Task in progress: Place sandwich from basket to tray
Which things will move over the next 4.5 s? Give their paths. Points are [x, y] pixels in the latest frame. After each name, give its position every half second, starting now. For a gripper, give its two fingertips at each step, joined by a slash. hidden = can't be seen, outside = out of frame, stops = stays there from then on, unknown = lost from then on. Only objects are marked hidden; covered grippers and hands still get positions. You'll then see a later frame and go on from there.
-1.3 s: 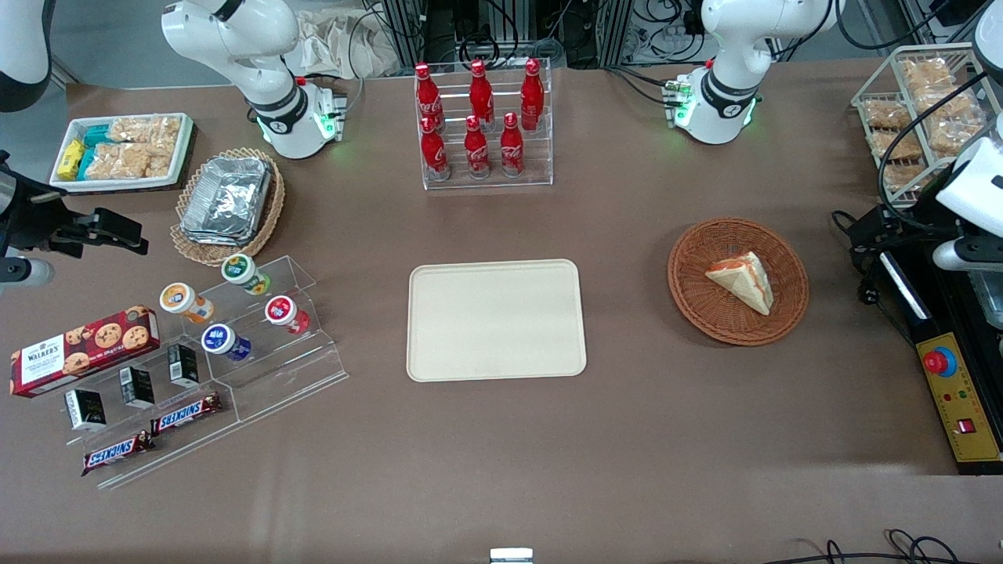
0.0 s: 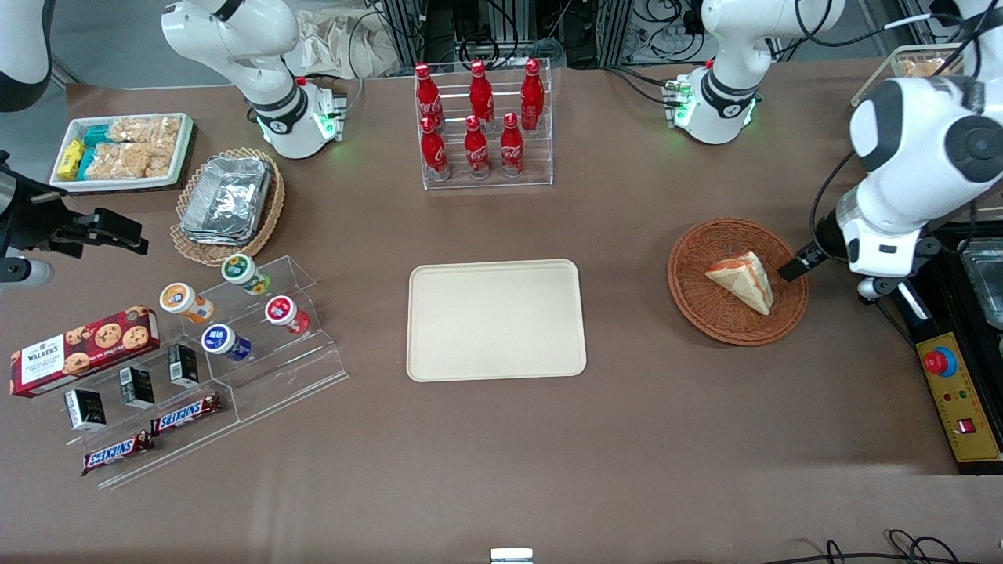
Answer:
triangular sandwich: [743, 280] [743, 280] [743, 282] [743, 291] [765, 285] [684, 288] [598, 291] [571, 298] [567, 308] [563, 318]
right gripper: [785, 274]/[799, 268] [760, 284]/[774, 276] [736, 292]/[753, 279] [735, 294]/[752, 282] [759, 283]/[776, 273] [676, 287]/[695, 281] [589, 292]/[609, 290] [562, 299]/[582, 299] [558, 308]/[578, 308] [554, 317]/[575, 317]

